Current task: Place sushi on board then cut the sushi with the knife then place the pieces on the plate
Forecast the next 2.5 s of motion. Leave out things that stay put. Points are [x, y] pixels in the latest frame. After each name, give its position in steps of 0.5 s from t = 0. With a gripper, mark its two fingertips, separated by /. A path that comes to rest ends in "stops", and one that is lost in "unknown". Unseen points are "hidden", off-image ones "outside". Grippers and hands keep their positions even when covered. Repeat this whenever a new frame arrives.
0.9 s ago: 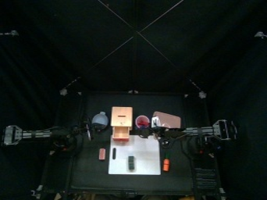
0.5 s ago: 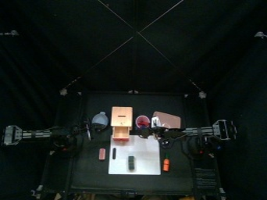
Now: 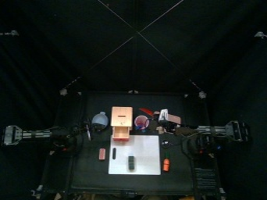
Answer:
red plastic knife: [149, 113] [143, 126] [137, 139] [134, 139] stops
robot's left gripper: [105, 126]/[105, 126] [106, 128]/[106, 128] [110, 131]/[110, 141] [120, 135]/[119, 145] [123, 136]/[122, 145] [124, 139]/[123, 146]
robot's right gripper: [152, 118]/[152, 115] [154, 127]/[154, 125] [147, 139]/[147, 137] [143, 139]/[143, 137] stops

